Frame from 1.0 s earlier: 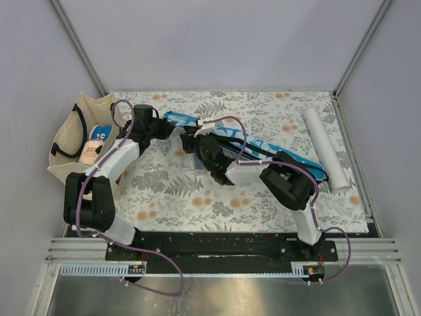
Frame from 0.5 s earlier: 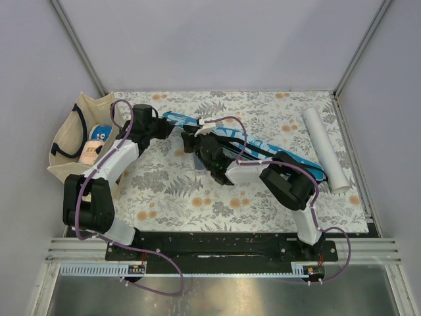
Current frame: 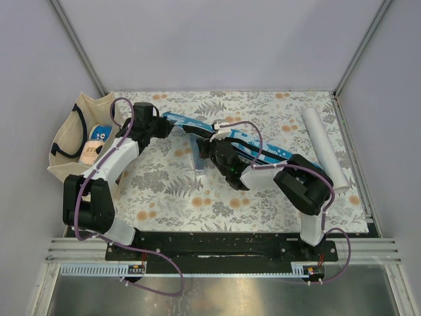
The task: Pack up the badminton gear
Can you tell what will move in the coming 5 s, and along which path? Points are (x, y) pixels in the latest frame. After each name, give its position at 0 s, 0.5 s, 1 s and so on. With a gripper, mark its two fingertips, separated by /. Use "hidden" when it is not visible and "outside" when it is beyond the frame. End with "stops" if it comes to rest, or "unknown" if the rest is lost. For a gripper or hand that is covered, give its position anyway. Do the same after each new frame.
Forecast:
blue racket cover: (242, 143) (242, 143) (242, 143) (242, 144) (244, 145) (246, 145) (251, 146) (246, 146) (235, 143) (221, 136) (210, 130)
robot's left gripper: (173, 123)/(174, 123) (174, 123)/(174, 123) (174, 124)/(174, 124) (174, 124)/(174, 124) (174, 124)/(174, 124) (174, 125)/(174, 124) (181, 129)/(181, 128) (184, 130)/(184, 130) (164, 113)/(164, 113) (160, 100)/(160, 100) (142, 95)/(142, 95)
robot's right gripper: (198, 139)/(198, 139) (187, 134)/(191, 133) (182, 132)/(188, 132) (183, 131)/(185, 130) (182, 130)/(183, 130) (184, 131)/(184, 131) (196, 140)/(196, 140) (203, 144)/(203, 144) (219, 153)/(219, 153) (254, 162)/(254, 162) (288, 170)/(288, 170)

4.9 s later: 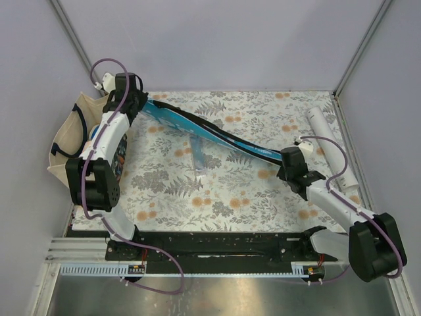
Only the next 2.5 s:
blue racket cover: (209, 130) (213, 129) (220, 128) stops
robot's left gripper: (142, 97)/(143, 97) (144, 93)/(144, 93) (153, 91)/(153, 90) (162, 86)/(164, 83) (151, 97)/(165, 85) (158, 105)/(177, 102)
robot's right gripper: (284, 171)/(284, 171) (287, 169)/(287, 169) (290, 170)/(290, 170) (291, 170)/(292, 171) (285, 161)/(300, 169) (273, 153)/(292, 160)

